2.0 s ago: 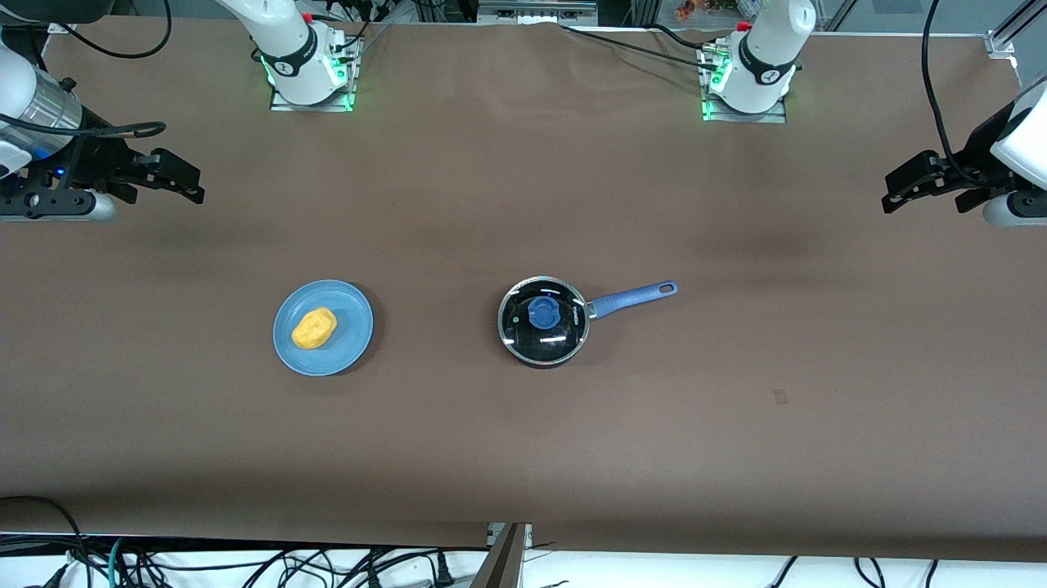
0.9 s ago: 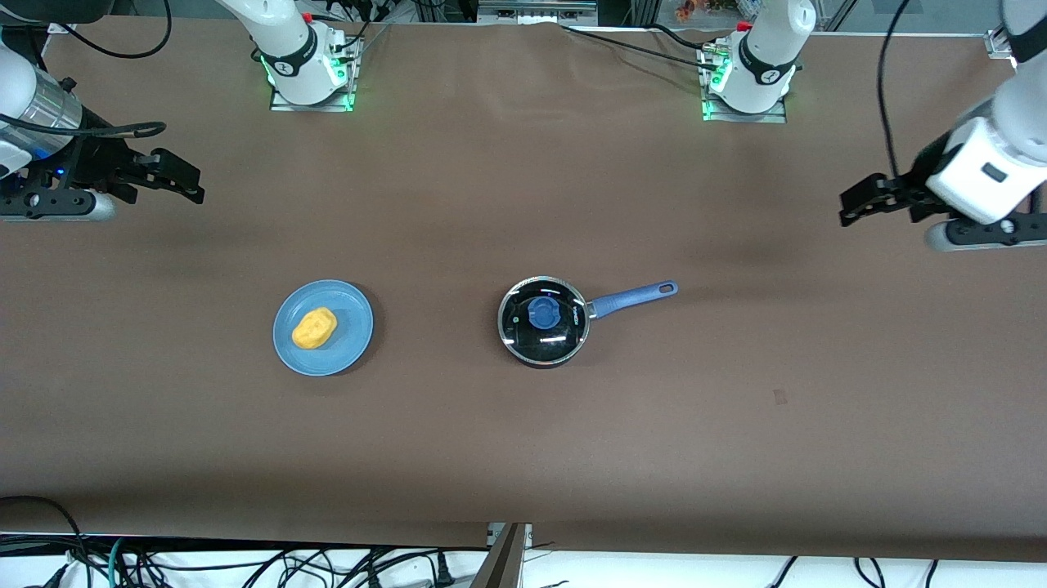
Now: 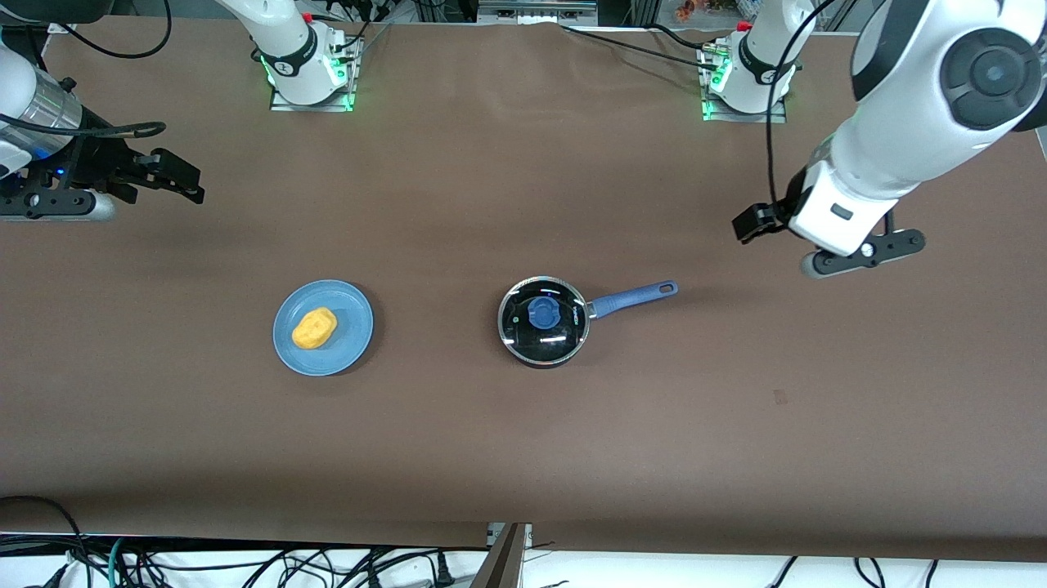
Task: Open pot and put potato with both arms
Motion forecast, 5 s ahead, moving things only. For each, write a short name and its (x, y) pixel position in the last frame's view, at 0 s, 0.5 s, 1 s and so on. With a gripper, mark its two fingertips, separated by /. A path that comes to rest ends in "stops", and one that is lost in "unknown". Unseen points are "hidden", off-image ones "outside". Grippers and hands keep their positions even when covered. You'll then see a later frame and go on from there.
robot's left gripper: (743, 237)/(803, 222) (686, 257)/(741, 238) (648, 274)/(698, 252) (612, 291)/(657, 264) (577, 293)/(617, 264) (549, 304)/(585, 274) (537, 316)/(570, 285) (530, 329)/(563, 298) stops
robot's right gripper: (138, 198)/(198, 198) (138, 198)/(198, 198) (137, 198)/(198, 198) (138, 198)/(199, 198) (138, 214)/(197, 215) (157, 235)/(214, 237) (164, 240)/(219, 242) (179, 253)/(233, 256) (206, 281)/(256, 284) (225, 316)/(273, 313) (282, 343)/(326, 337)

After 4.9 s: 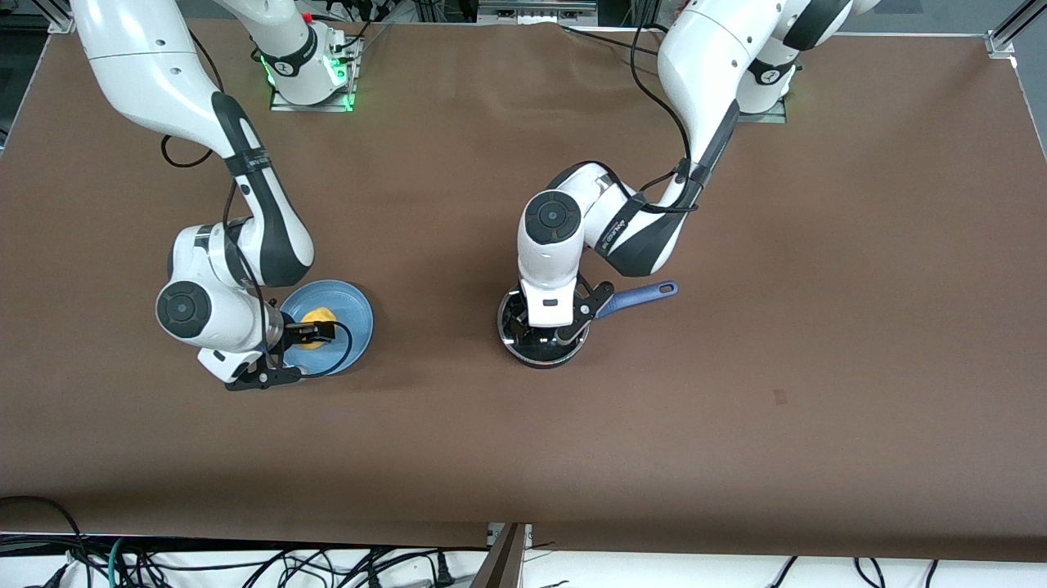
yellow potato: (314, 328) (314, 328) (316, 328) (315, 329) (314, 325) (319, 309) (324, 293) (356, 283) (447, 292) (506, 304) (532, 315)
glass lid with blue knob: (543, 320) (543, 320) (542, 322) (545, 320) (549, 321) (558, 322) (568, 324) (590, 324) (650, 321) (721, 319) (775, 314)
robot's left gripper: (528, 330)/(557, 299) (530, 328)/(554, 303) (533, 326)/(551, 308) (535, 325)/(549, 310) (536, 326)/(550, 311) (538, 328)/(553, 313) (549, 328)/(565, 313) (574, 329)/(591, 314) (638, 322)/(660, 308) (711, 318)/(736, 308) (776, 317)/(801, 311)
robot's right gripper: (282, 343)/(326, 337) (282, 338)/(326, 338) (293, 330)/(334, 333) (302, 331)/(328, 334) (298, 335)/(325, 337) (292, 324)/(320, 327) (271, 292)/(301, 294) (344, 279)/(373, 286) (441, 292)/(467, 304) (496, 300)/(518, 316) (508, 293)/(544, 315)

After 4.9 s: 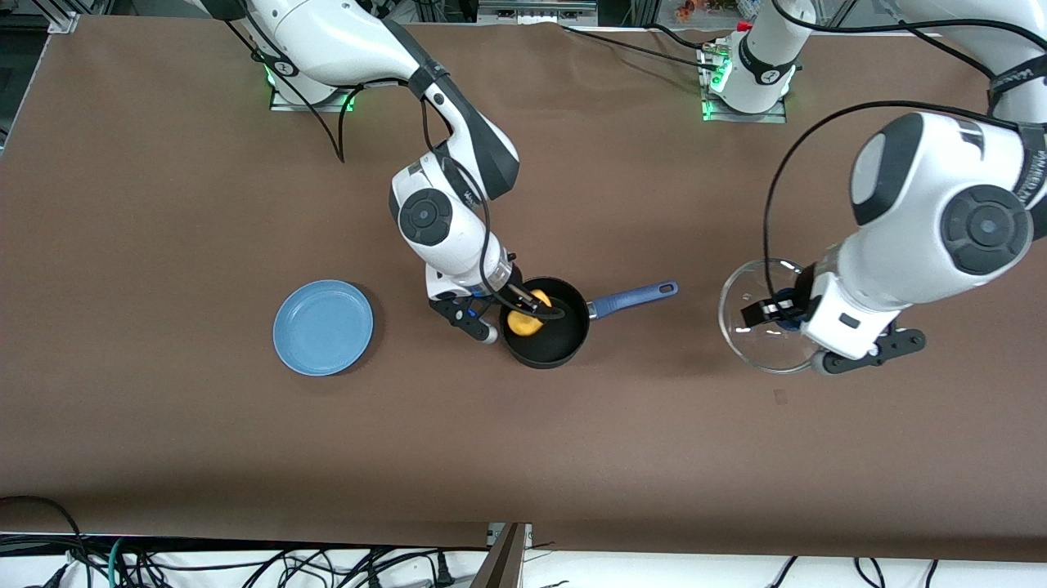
yellow potato: (528, 314) (542, 320) (556, 325) stops
glass lid with blue knob: (774, 315) (780, 309) (786, 303) (783, 298) (773, 294) (762, 290) stops
robot's left gripper: (763, 316)/(789, 309) (774, 317)/(798, 313) (787, 305)/(810, 303) (772, 293)/(793, 291) (763, 282)/(782, 280) (749, 285)/(767, 283) (746, 287)/(768, 285) (741, 288)/(780, 285) (753, 293)/(795, 290) (788, 285)/(836, 281) (831, 266)/(888, 261)
robot's right gripper: (510, 296)/(541, 315) (473, 309)/(512, 332) (352, 303)/(401, 320) (244, 248)/(300, 256) (166, 206)/(225, 211) (149, 215)/(208, 220) (142, 220)/(203, 226) (141, 222)/(202, 227) (142, 224)/(204, 225) (142, 231)/(204, 231) (133, 238)/(197, 238)

